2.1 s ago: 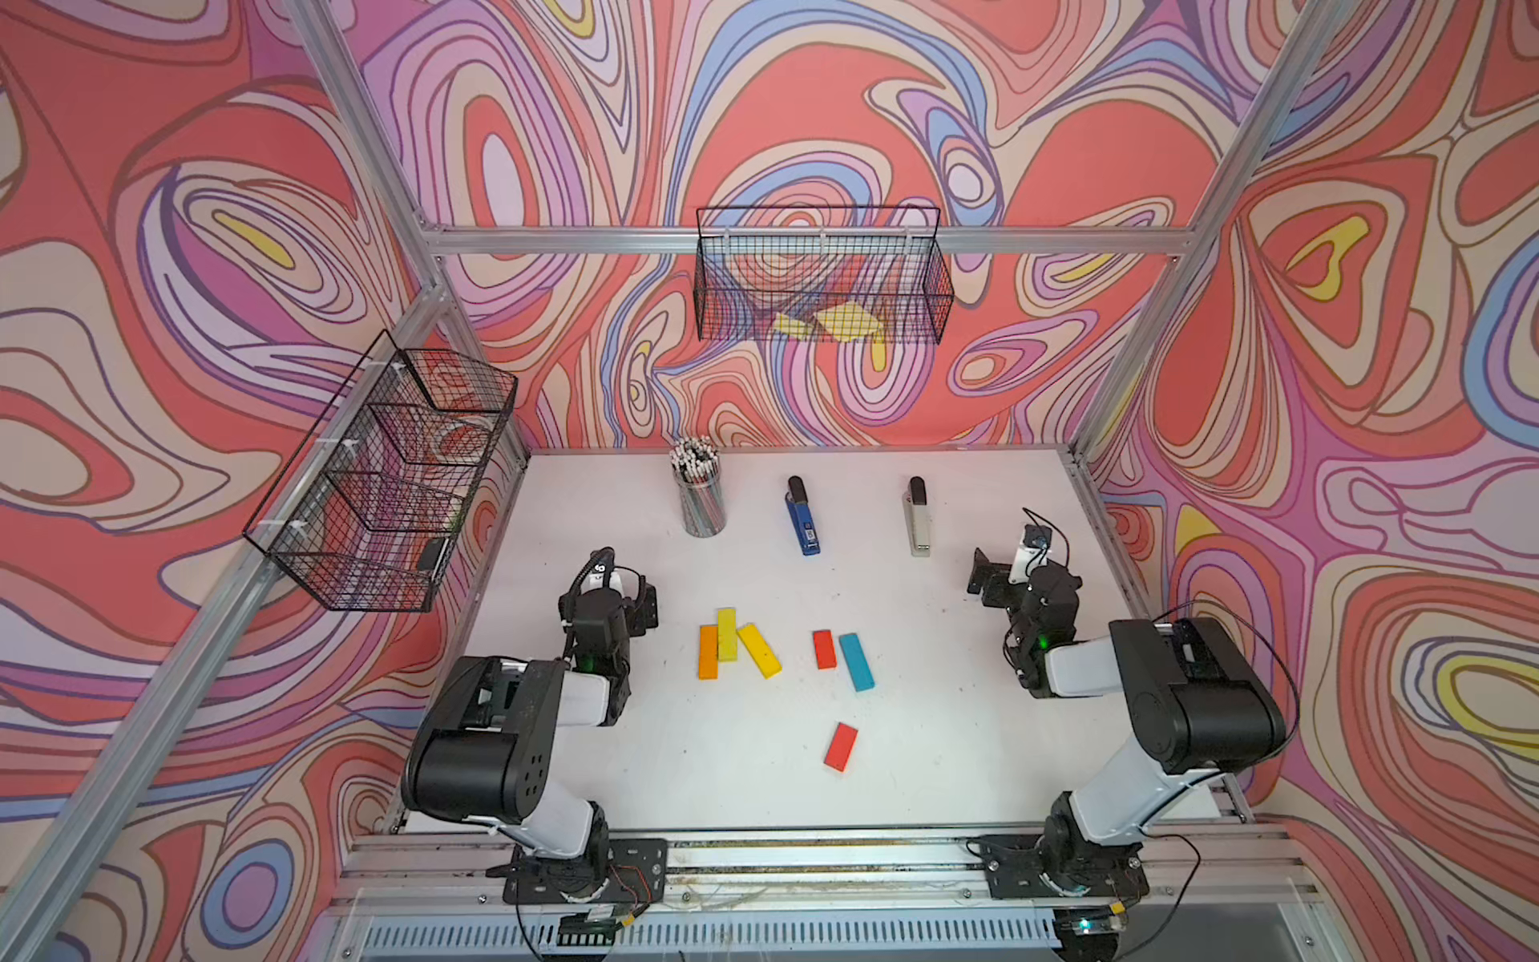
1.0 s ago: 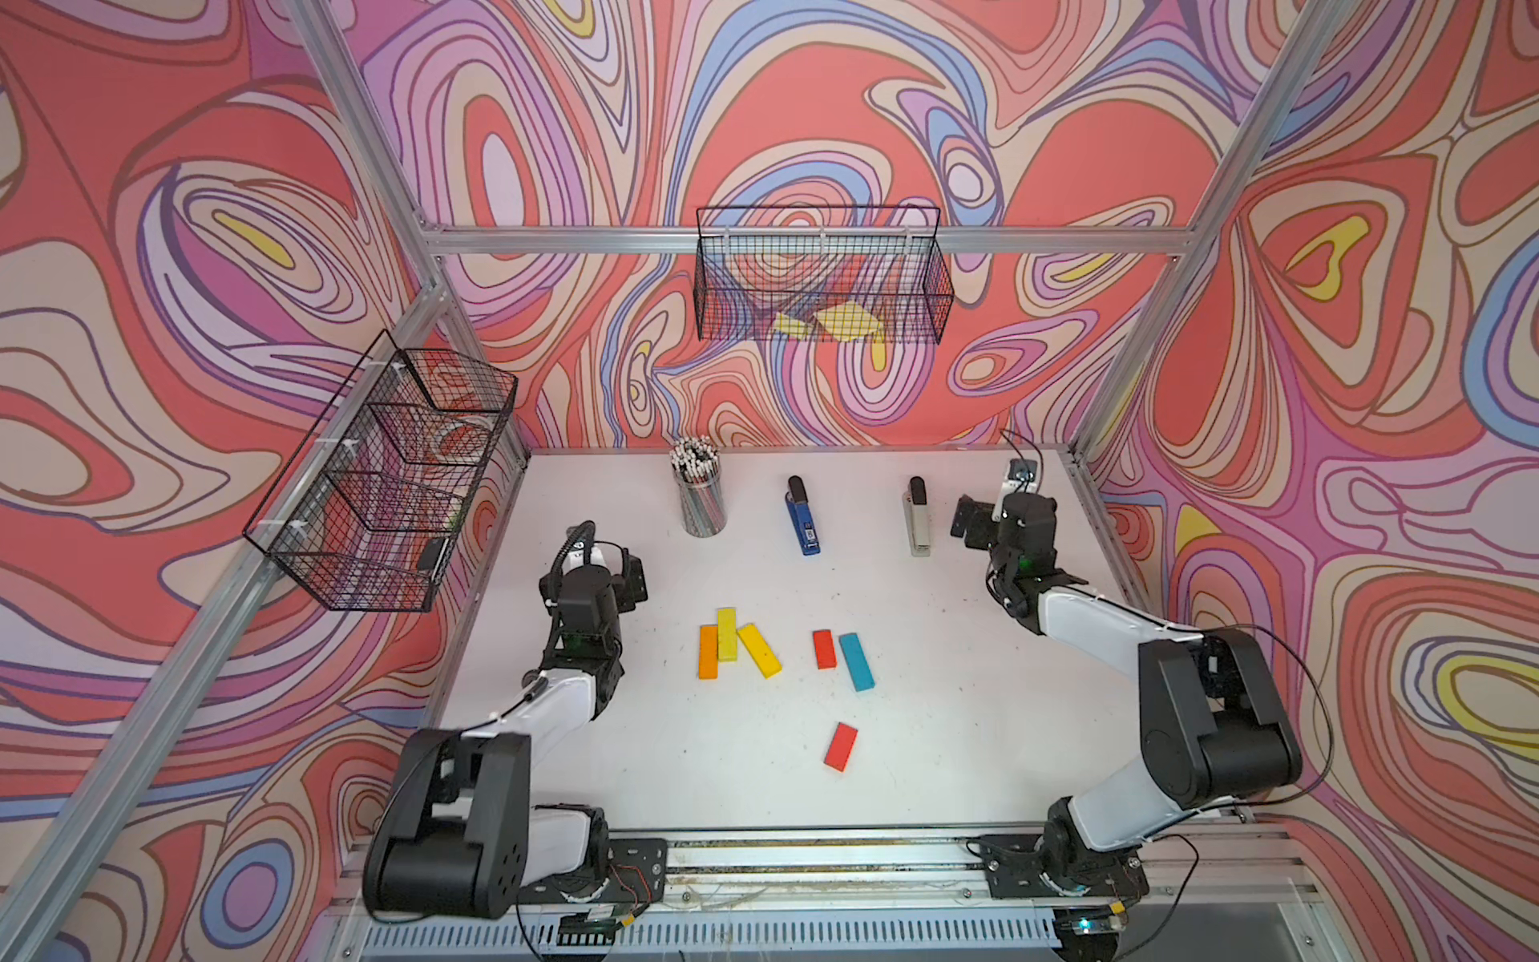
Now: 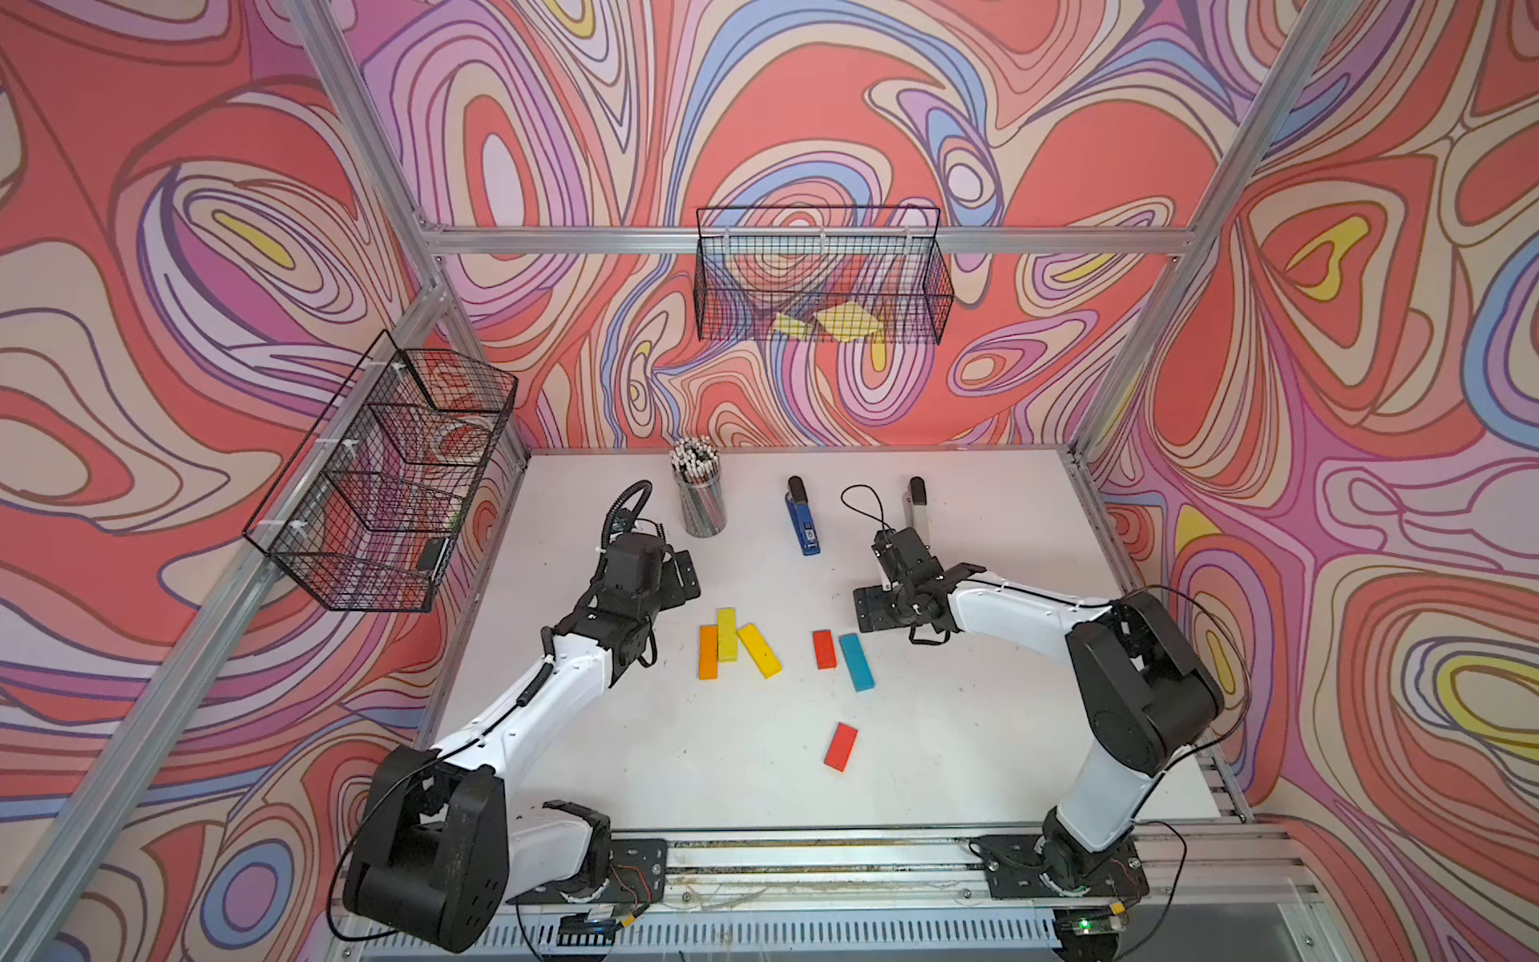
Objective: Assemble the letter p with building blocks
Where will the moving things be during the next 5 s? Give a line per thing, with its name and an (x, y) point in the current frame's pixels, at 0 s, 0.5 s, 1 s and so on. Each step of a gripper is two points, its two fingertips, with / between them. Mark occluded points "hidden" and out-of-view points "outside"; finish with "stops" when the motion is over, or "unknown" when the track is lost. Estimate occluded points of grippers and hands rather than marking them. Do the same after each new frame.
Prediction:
blue block: (856, 661) (856, 661) (858, 661) (856, 657) (824, 655) (813, 638) (831, 608) stops
short red block: (822, 649) (822, 649) (822, 649) (819, 651) (799, 660) (772, 673) stops
right gripper: (861, 630)/(856, 594) (846, 657)/(848, 627) (846, 670)/(868, 658) (844, 664)/(865, 654) (812, 661)/(834, 649) (802, 644)/(822, 630) (822, 615)/(838, 598) stops

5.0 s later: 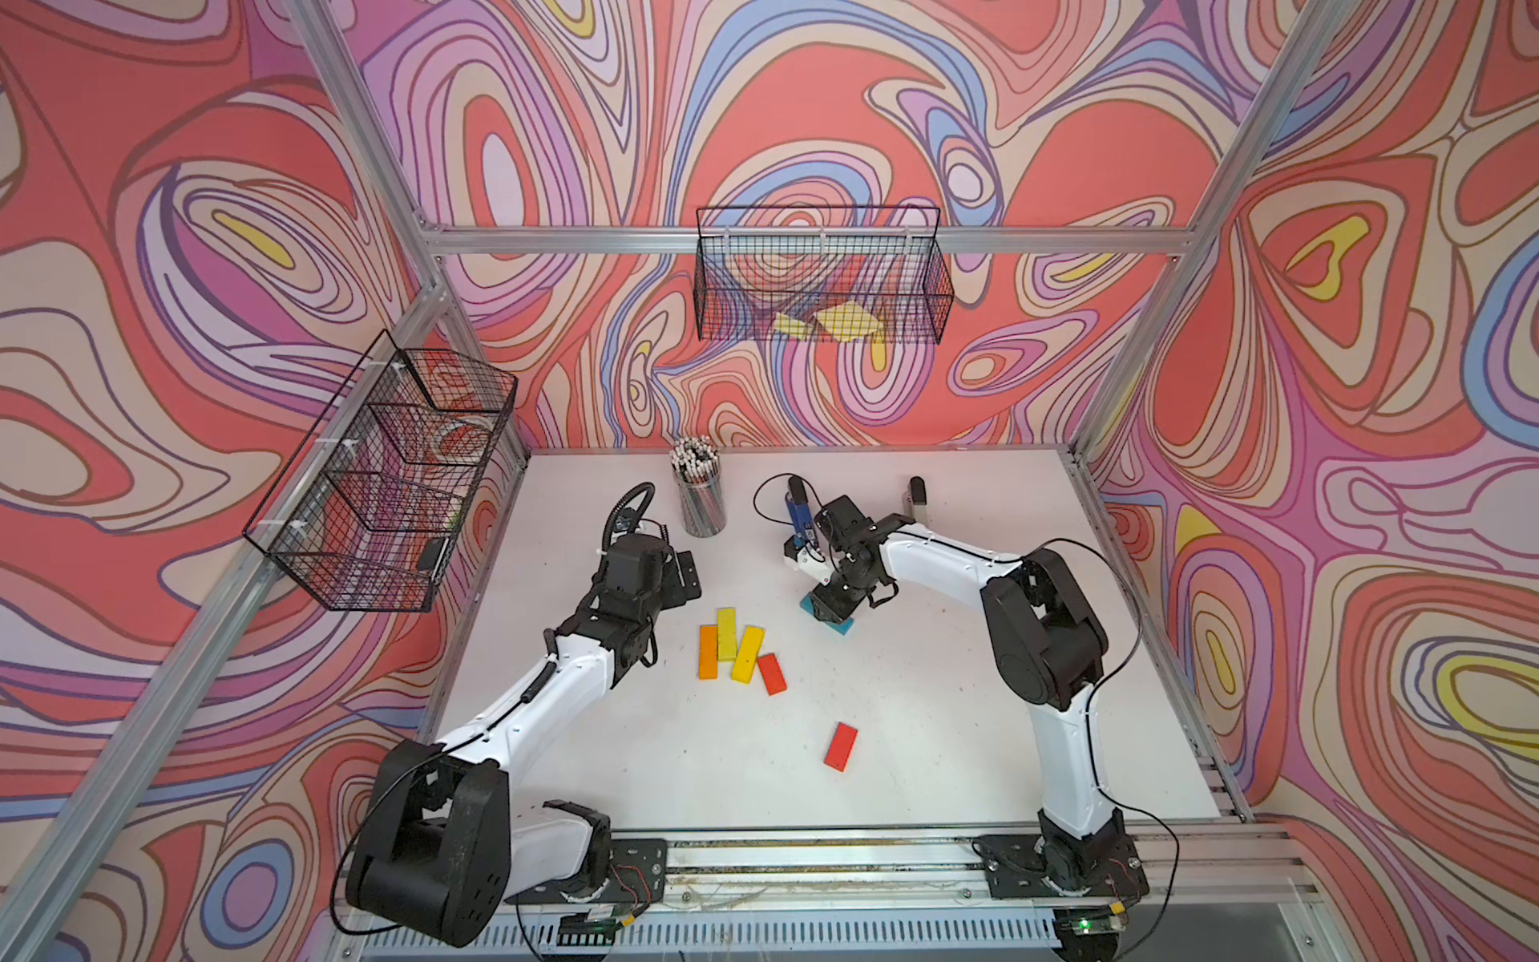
lemon yellow block: (726, 633) (726, 633) (726, 633) (726, 633) (726, 633) (726, 633) (726, 633) (729, 633) (738, 632) (759, 625) (846, 616)
left gripper: (676, 556)/(693, 553) (676, 556)/(693, 553) (676, 555)/(692, 553) (674, 552)/(690, 549) (670, 543)/(687, 541) (651, 535)/(668, 533) (624, 538)/(641, 531) (615, 542)/(632, 534) (604, 544)/(621, 536) (612, 543)/(629, 537) (637, 542)/(656, 539)
right gripper: (820, 623)/(837, 606) (815, 618)/(825, 599) (820, 625)/(822, 606) (814, 619)/(822, 598) (758, 605)/(780, 595) (732, 620)/(753, 610) (723, 625)/(748, 617) (718, 632)/(744, 625) (724, 630)/(748, 622) (745, 622)/(769, 616) (834, 608)/(858, 605)

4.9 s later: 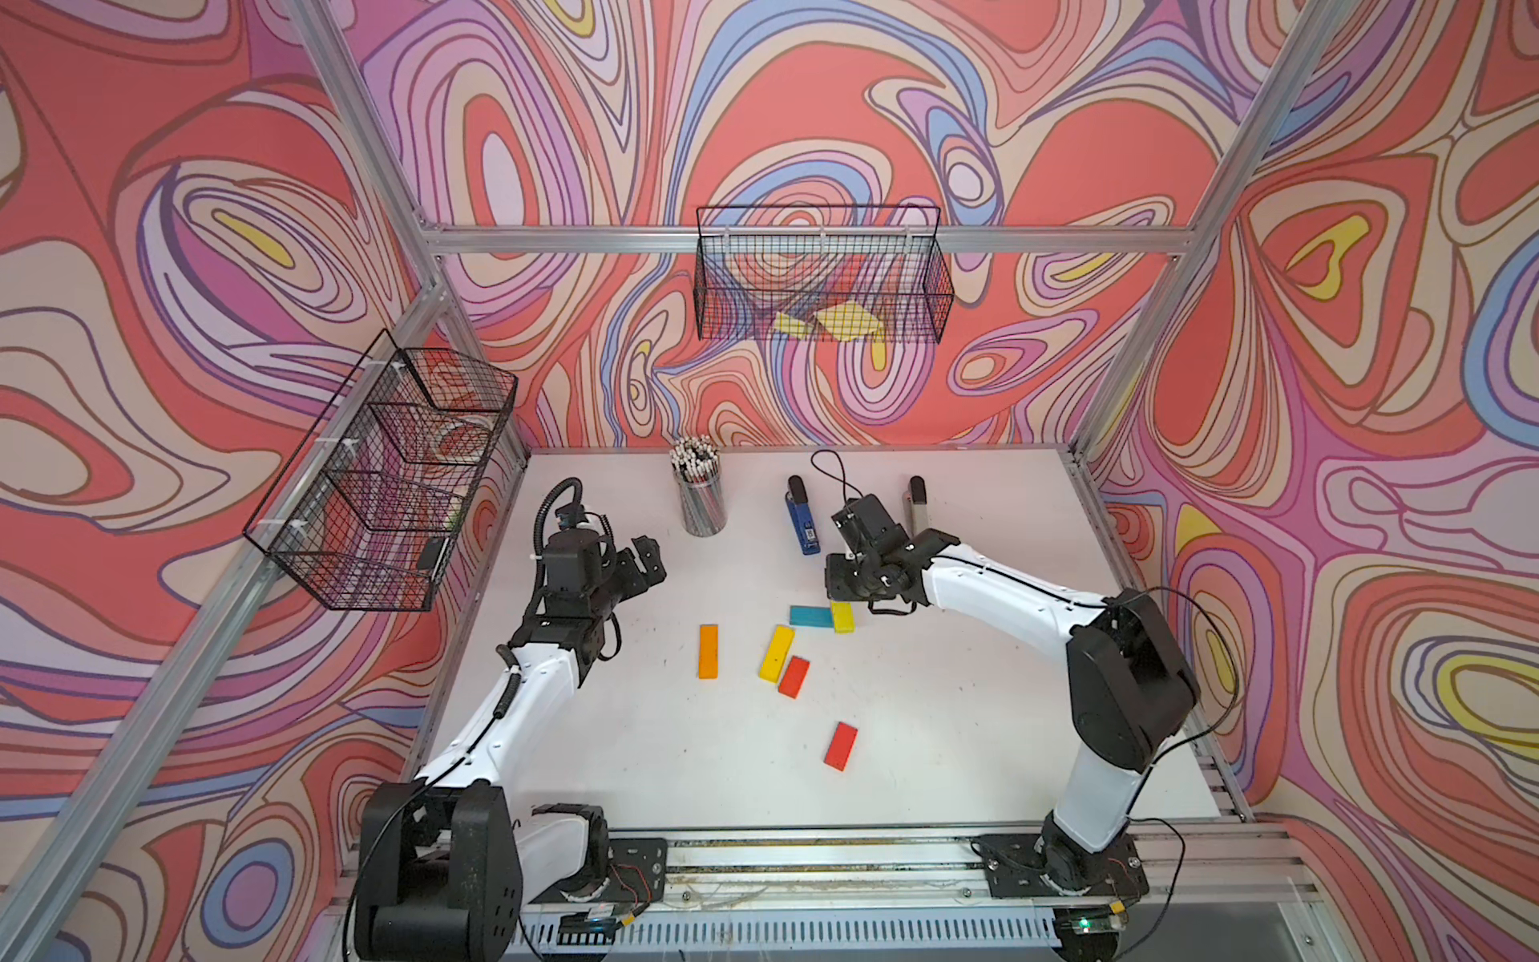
lemon yellow block: (842, 606) (860, 645) stops
golden yellow block: (777, 652) (777, 652) (777, 652) (777, 652) (777, 654) (748, 669) stops
right gripper: (830, 599)/(854, 596) (848, 635)/(873, 633) (844, 633)/(870, 633) (829, 643)/(857, 641) (788, 649)/(815, 649) (733, 669)/(760, 661) (746, 673)/(773, 666) (772, 675)/(798, 670) (781, 676)/(807, 671) (770, 670)/(796, 662) (779, 643)/(800, 632)

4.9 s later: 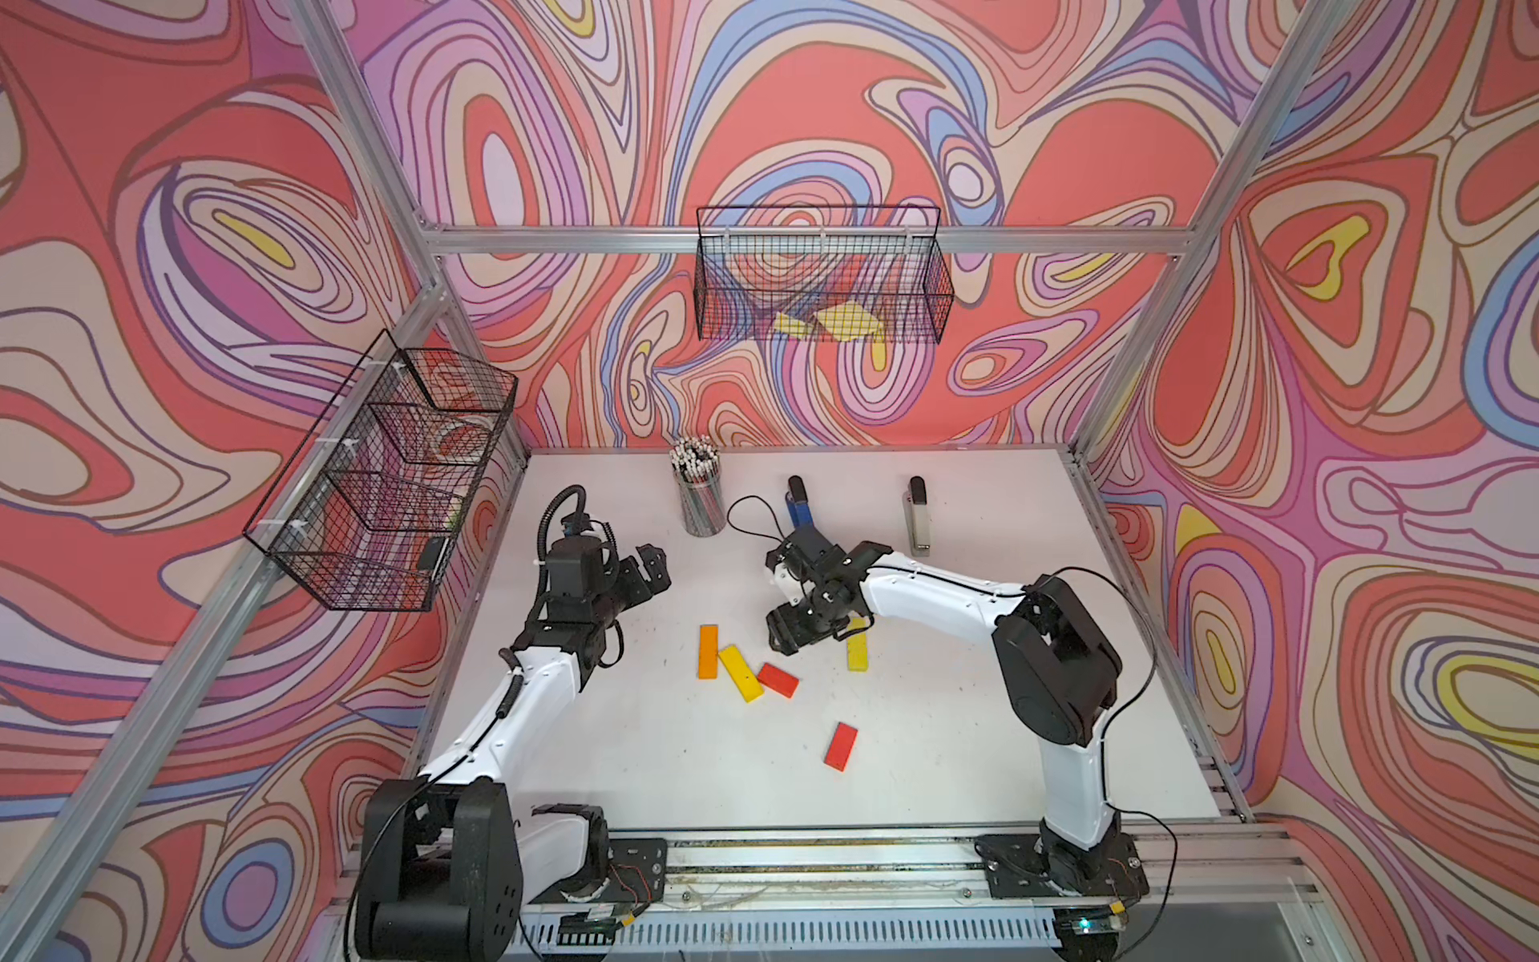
right gripper: (774, 647)/(796, 637) (798, 625)/(815, 608) (803, 628)/(818, 608) (810, 625)/(822, 606) (819, 618)/(824, 599) (821, 616)/(825, 595) (823, 606)/(835, 590) (827, 587)/(854, 582) (831, 624)/(860, 618) (835, 655)/(866, 648) (840, 660)/(869, 653)

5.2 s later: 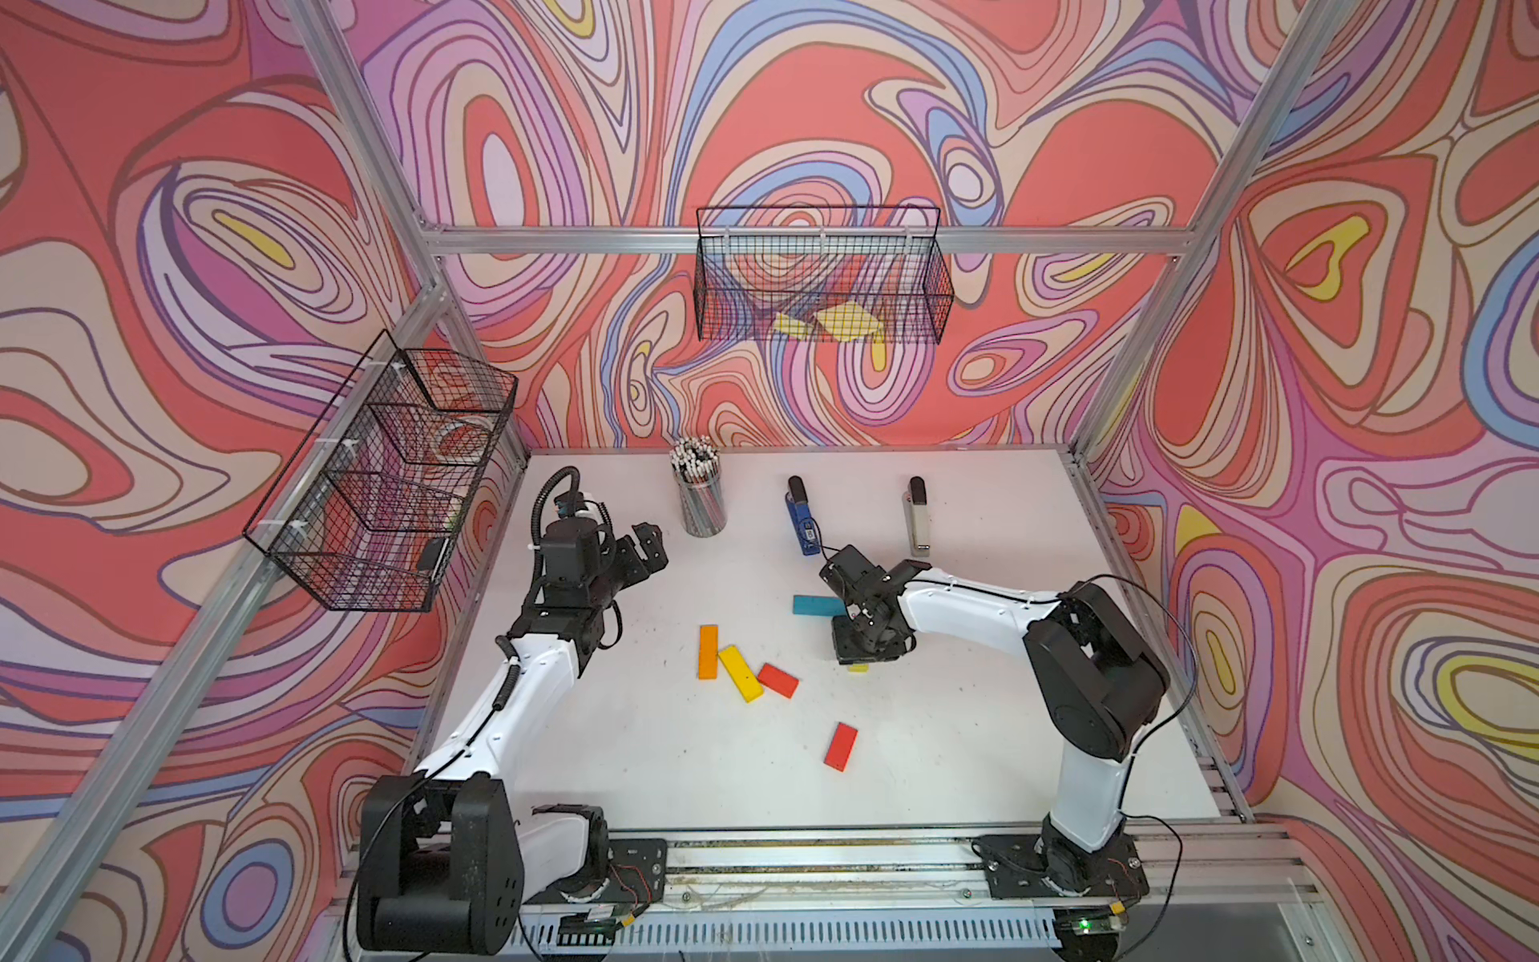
right gripper: (842, 661)/(870, 654) (846, 657)/(875, 652) (847, 644)/(876, 640) (851, 659)/(878, 654) (850, 654)/(876, 649) (846, 642)/(873, 637) (844, 641)/(873, 637) (840, 640)/(873, 635) (758, 617)/(785, 606) (726, 658)/(752, 646) (725, 673)/(751, 661)

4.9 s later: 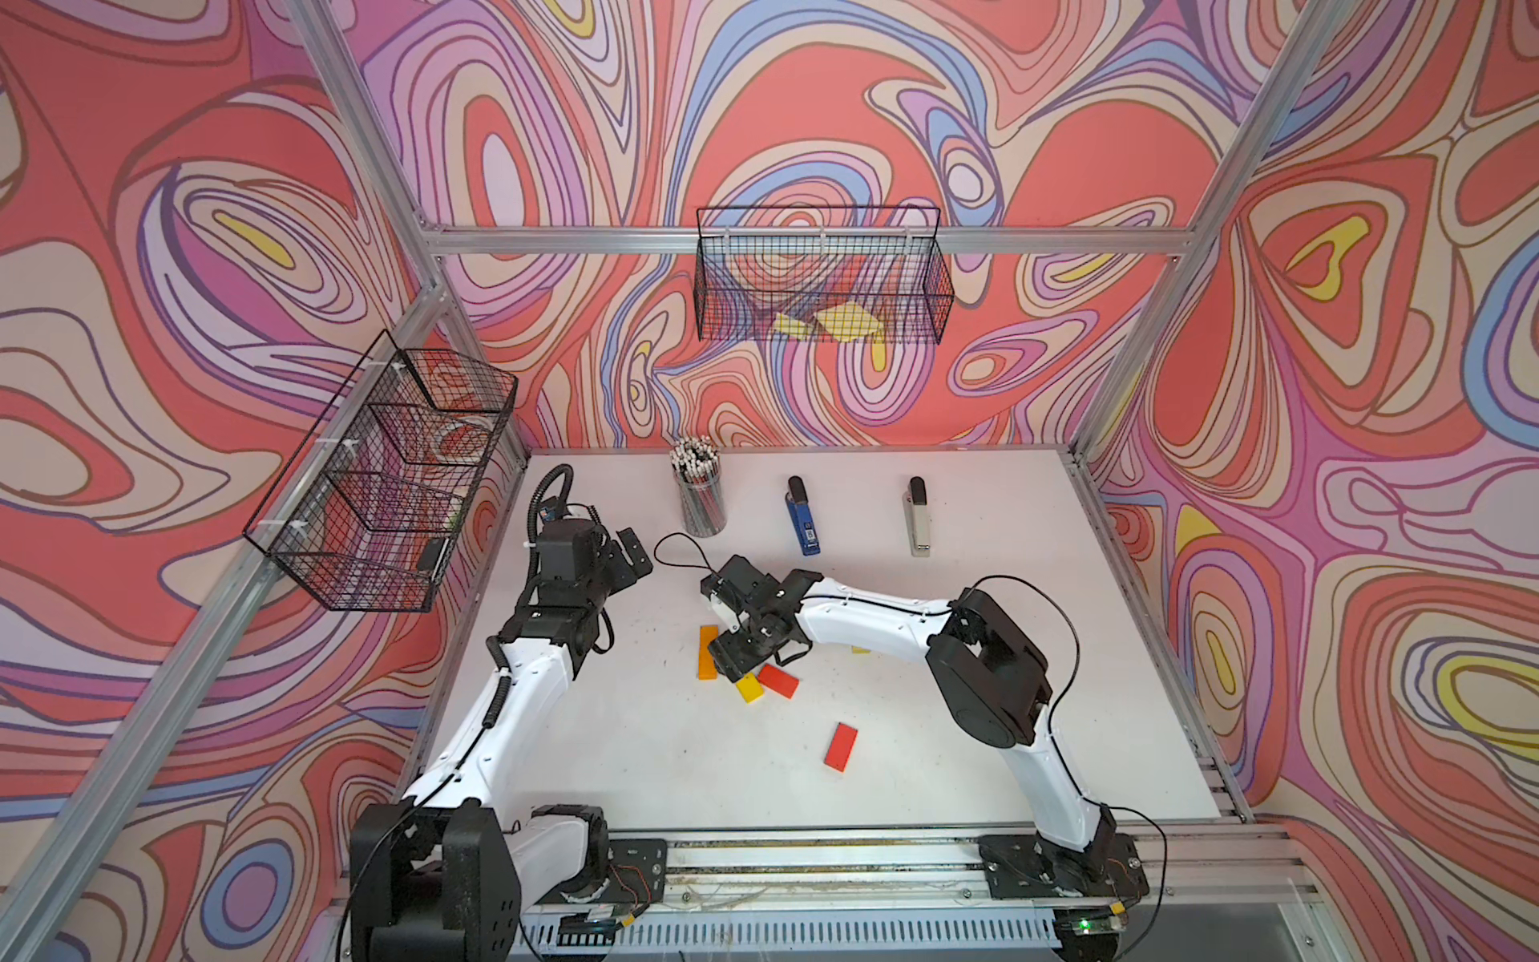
golden yellow block: (741, 673) (747, 669) (754, 636) (807, 638) (817, 652) (805, 669) (820, 666) (830, 662) (844, 667) stops
right gripper: (724, 673)/(750, 661) (732, 673)/(754, 659) (739, 641)/(761, 626) (792, 643)/(814, 628) (803, 657)/(824, 643) (791, 674)/(812, 659) (808, 676)/(825, 658) (818, 671)/(831, 652) (829, 674)/(839, 655) stops

